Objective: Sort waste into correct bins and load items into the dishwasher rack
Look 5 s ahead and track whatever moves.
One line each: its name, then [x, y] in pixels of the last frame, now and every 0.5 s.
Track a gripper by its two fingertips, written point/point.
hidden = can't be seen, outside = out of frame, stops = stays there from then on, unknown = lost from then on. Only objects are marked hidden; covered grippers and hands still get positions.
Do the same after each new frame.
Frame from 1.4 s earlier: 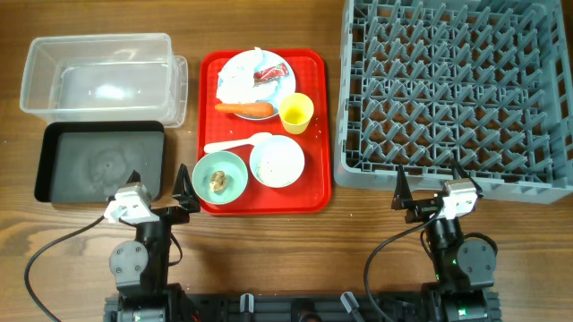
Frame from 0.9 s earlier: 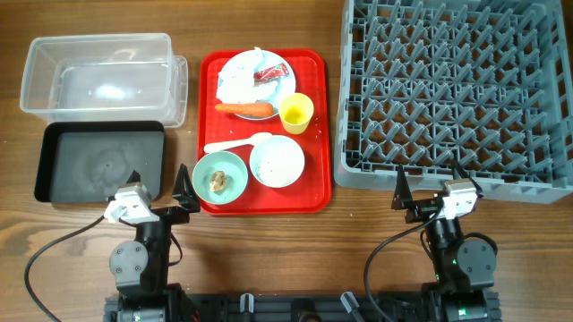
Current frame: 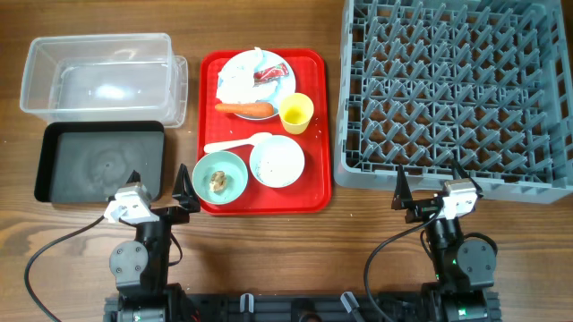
robot's left gripper: [138, 172]/[182, 166] [138, 172]/[182, 166] [138, 172]/[182, 166] [138, 172]/[182, 166] [138, 172]/[182, 166] [138, 172]/[182, 166] [138, 172]/[182, 166] [135, 169]/[180, 163] [120, 135]/[172, 132] [160, 101]/[208, 95] [212, 140]/[252, 131]
robot's right gripper: [400, 168]/[450, 161] [400, 168]/[450, 161] [400, 168]/[450, 161] [400, 168]/[450, 161] [400, 168]/[450, 161] [400, 168]/[450, 161] [400, 168]/[450, 161] [404, 162]/[456, 152] [402, 143]/[458, 122] [385, 110]/[434, 90] [370, 114]/[412, 105]

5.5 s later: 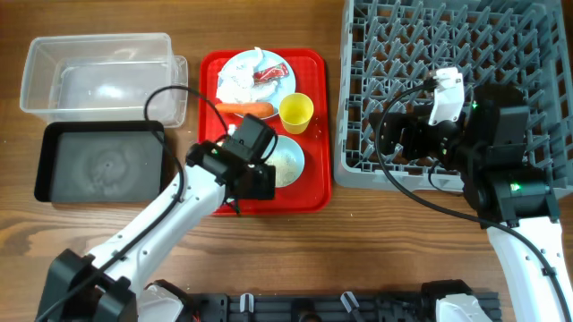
green bowl: hidden hidden [221, 187] [160, 159] [122, 142] [124, 135] [165, 182] [224, 190] stops
brown food scrap: hidden hidden hidden hidden [121, 161] [107, 182] hidden [102, 192] stops
robot's left gripper: [232, 185]/[267, 187] [243, 194]/[252, 195] [247, 193]/[248, 193] [195, 144]/[195, 144] [115, 128]/[115, 128] [102, 122]/[102, 122] [185, 171]/[185, 171] [250, 189]/[250, 189] [268, 151]/[297, 162] [293, 167]/[310, 179] [299, 175]/[299, 175]

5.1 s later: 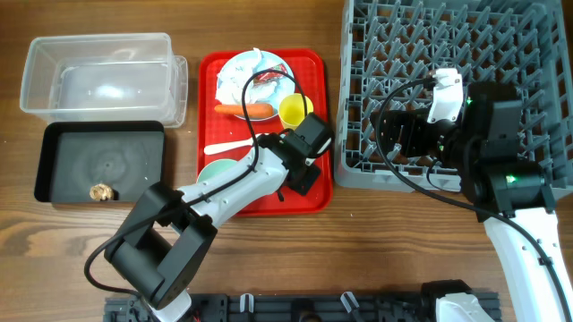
light blue bowl: hidden [267, 134] [144, 143] [122, 145] [109, 143] [124, 133] [173, 127] [270, 158] [289, 178] stops
white rice: hidden hidden [140, 151] [121, 169] [111, 177] stops
robot's left gripper: [298, 175]/[299, 175] [302, 148]/[302, 148] [165, 127]/[165, 127] [121, 137]/[121, 137] [96, 130]/[96, 130] [94, 127]/[94, 127] [181, 114]/[181, 114] [299, 173]/[299, 173] [300, 179]/[318, 190] [284, 101]/[318, 123] [295, 112]/[318, 133]

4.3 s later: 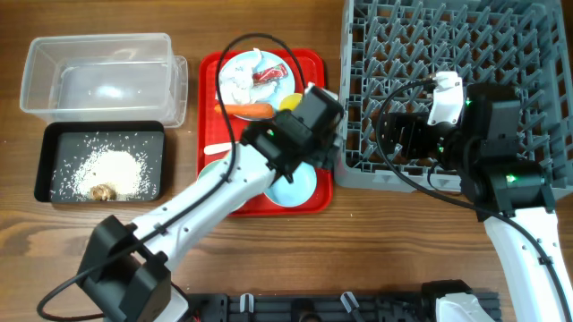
yellow cup: [296, 113] hidden hidden hidden [271, 99] [305, 87] [340, 76] [376, 116] [394, 150] [389, 153] [389, 153]
robot's left gripper: [294, 127]/[331, 145] [292, 112]/[318, 135] [298, 118]/[308, 127] [304, 111]/[304, 111] [278, 99]/[278, 99] [289, 112]/[289, 112] [290, 106]/[290, 108] [252, 94]/[261, 92] [240, 102]/[253, 100] [225, 79]/[267, 76] [232, 70]/[271, 75]
robot's right gripper: [374, 121]/[416, 119] [374, 121]/[417, 118] [374, 121]/[417, 118] [376, 120]/[419, 118] [339, 114]/[362, 80] [292, 138]/[290, 94] [320, 109]/[321, 86] [391, 129]/[415, 135] [388, 145]/[416, 150] [380, 86]/[431, 91] [380, 94]/[431, 99]

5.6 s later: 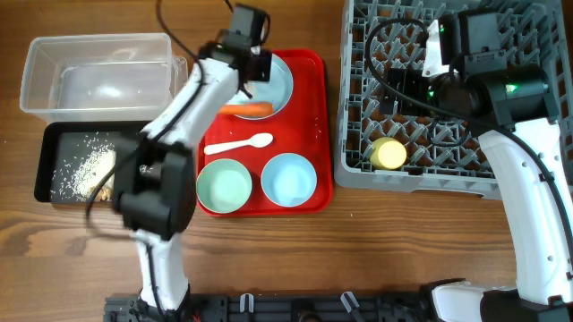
small crumpled white tissue: hidden hidden [234, 67] [230, 52] [225, 27] [209, 19] [151, 77] [139, 87] stops
robot's left gripper: [254, 67]/[254, 67] [101, 44]/[101, 44] [91, 63]/[126, 34] [227, 61]/[260, 58] [239, 73]/[244, 72] [167, 33]/[168, 33] [114, 71]/[151, 45] [254, 114]/[285, 96] [256, 117]/[277, 98] [251, 96]/[260, 88] [87, 143]/[95, 129]

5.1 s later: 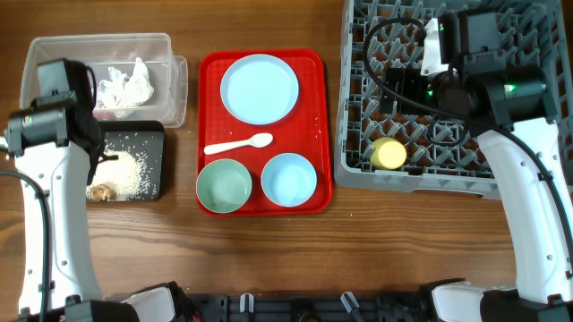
light blue bowl: [289, 180] [289, 180] [289, 180] [289, 180] [289, 180] [289, 180] [289, 180] [288, 174] [353, 54] [387, 25] [391, 22]
robot's left gripper: [75, 167]/[80, 152] [102, 185]/[102, 171] [101, 184]/[111, 142] [172, 122]/[214, 112] [165, 96]/[213, 82] [115, 96]/[160, 70] [90, 102]/[131, 72] stops
robot's right gripper: [379, 93]/[430, 94] [379, 94]/[430, 95] [379, 94]/[430, 95] [359, 80]/[405, 78] [278, 61]/[312, 62] [279, 85]/[305, 90] [277, 136]/[304, 137] [306, 171]/[318, 168] [402, 51]/[403, 51] [409, 8]/[409, 8] [403, 12]/[403, 12]

